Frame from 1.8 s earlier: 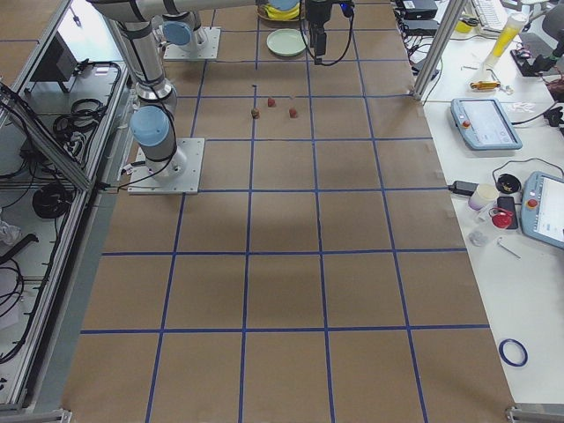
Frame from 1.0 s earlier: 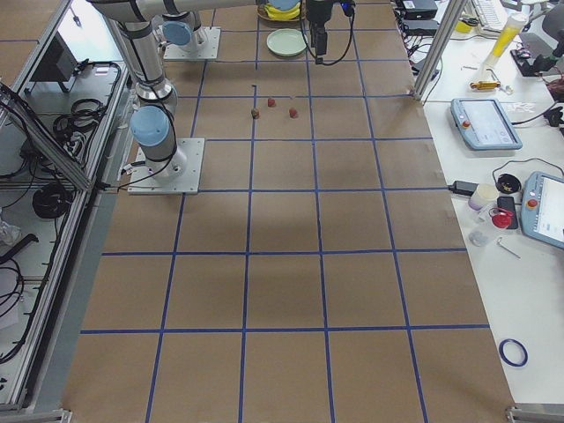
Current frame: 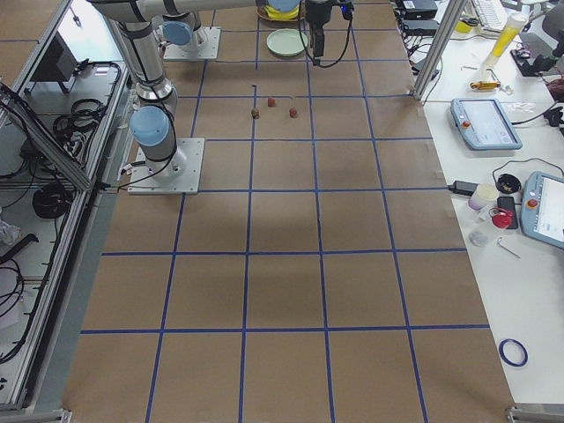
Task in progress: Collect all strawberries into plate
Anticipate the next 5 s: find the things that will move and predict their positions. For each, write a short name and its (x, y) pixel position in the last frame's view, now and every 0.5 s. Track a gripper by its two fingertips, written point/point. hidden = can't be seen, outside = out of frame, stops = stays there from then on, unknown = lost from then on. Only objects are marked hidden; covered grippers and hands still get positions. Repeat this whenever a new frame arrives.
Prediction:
red strawberry: (293, 113) (293, 113) (293, 113) (293, 113) (293, 113) (293, 113) (293, 114) (297, 105) (298, 96) (292, 88) (287, 81)
robot's right gripper: (314, 49)/(316, 65) (316, 52)/(318, 69) (311, 69)/(313, 85) (295, 87)/(298, 102) (291, 107)/(293, 119) (296, 104)/(296, 118) (292, 108)/(292, 119) (296, 109)/(296, 114) (296, 83)/(296, 88) (286, 78)/(286, 83) (286, 75)/(288, 88)

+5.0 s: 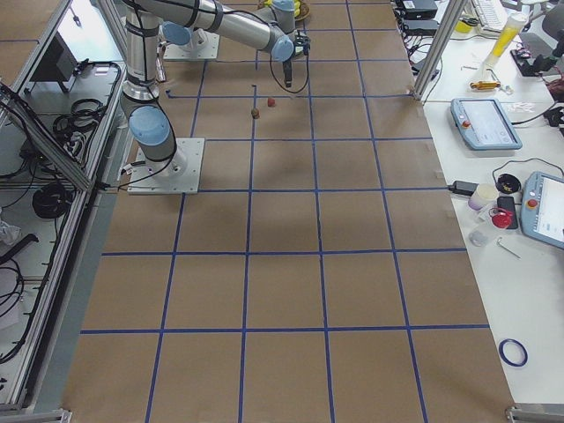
red strawberry: (271, 102) (271, 102) (271, 102) (271, 102) (271, 102) (271, 102) (275, 97) (278, 92) stops
robot's right gripper: (287, 75)/(288, 87) (275, 89)/(279, 100) (269, 93)/(273, 103) (268, 96)/(271, 104) (269, 98)/(270, 102) (269, 99)/(271, 104) (270, 99)/(272, 103) (277, 88)/(278, 93) (281, 86)/(281, 91) (281, 84)/(282, 95) (273, 95)/(277, 107)

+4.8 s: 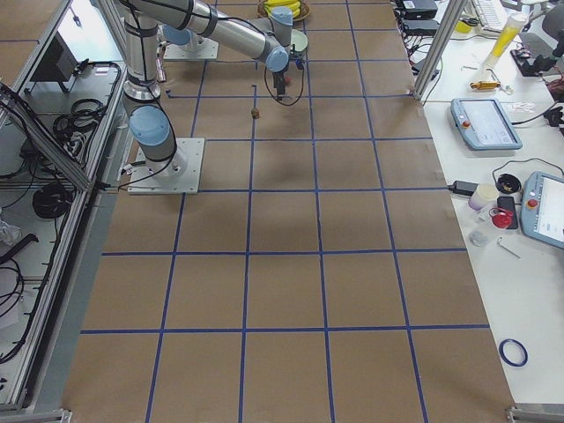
dark strawberry with green top: (255, 113) (255, 113) (255, 113) (256, 114) (265, 103) (275, 91) (282, 81) (277, 74) (277, 75) stops
robot's right gripper: (275, 89)/(279, 101) (267, 102)/(271, 114) (254, 105)/(259, 118) (250, 107)/(255, 119) (253, 112)/(254, 117) (263, 102)/(265, 107) (281, 78)/(281, 84) (276, 70)/(275, 75) (275, 72)/(274, 80) (281, 75)/(283, 87) (287, 76)/(295, 90)

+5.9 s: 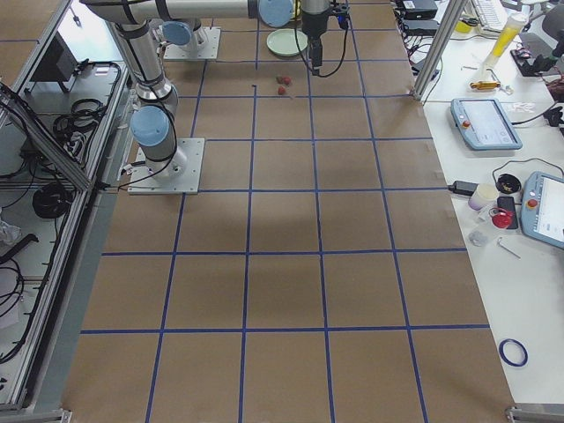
red strawberry: (281, 91) (281, 91) (281, 91) (281, 91) (281, 91) (281, 91) (281, 91) (281, 91) (281, 91) (287, 82) (299, 63)
robot's left gripper: outside outside (291, 10)/(291, 21) (287, 40)/(286, 52) (289, 58)/(290, 71) (282, 68)/(289, 81) (275, 78)/(290, 86) (276, 84)/(292, 90) (277, 91)/(286, 95) (283, 88)/(288, 90) (296, 65)/(300, 68)

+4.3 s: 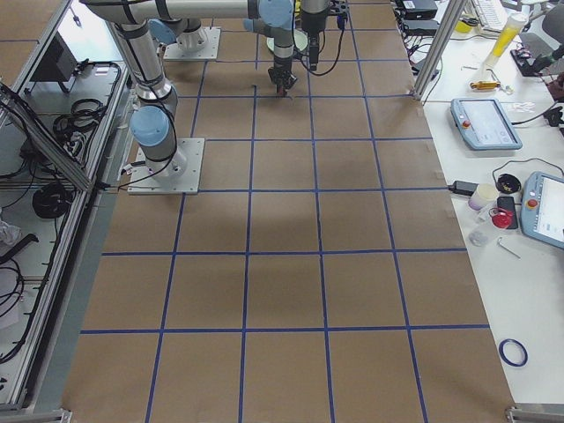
red strawberry: (281, 91) (295, 71) (296, 54) (290, 43) (284, 41) (279, 38) stops
robot's left gripper: (279, 92)/(285, 94) (293, 76)/(298, 79) (293, 53)/(297, 57) (285, 40)/(286, 44) (282, 38)/(283, 43) (289, 40)/(293, 52) (286, 62)/(291, 74) (283, 76)/(285, 85) (283, 79)/(284, 84) (286, 77)/(287, 82) (287, 58)/(287, 63)

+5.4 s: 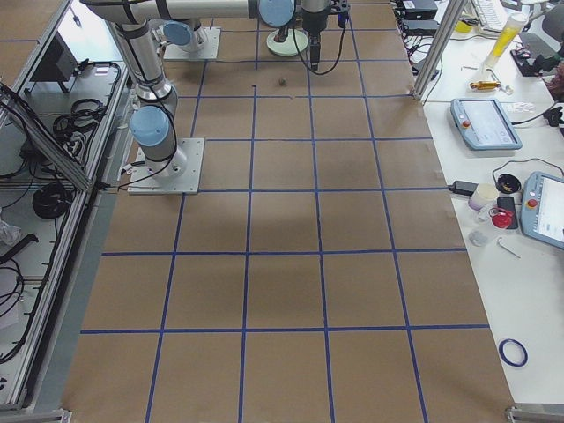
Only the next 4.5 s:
dark strawberry with green top: (282, 81) (282, 81) (282, 81) (282, 81) (282, 81) (285, 73) (289, 60) (291, 50) (289, 46) (287, 44)
robot's left gripper: (279, 39)/(279, 44) (277, 37)/(277, 42) (284, 42)/(287, 54) (281, 66)/(288, 76) (278, 78)/(284, 87) (280, 81)/(283, 86) (287, 68)/(289, 73) (288, 44)/(289, 49) (287, 37)/(288, 43) (300, 17)/(301, 29)

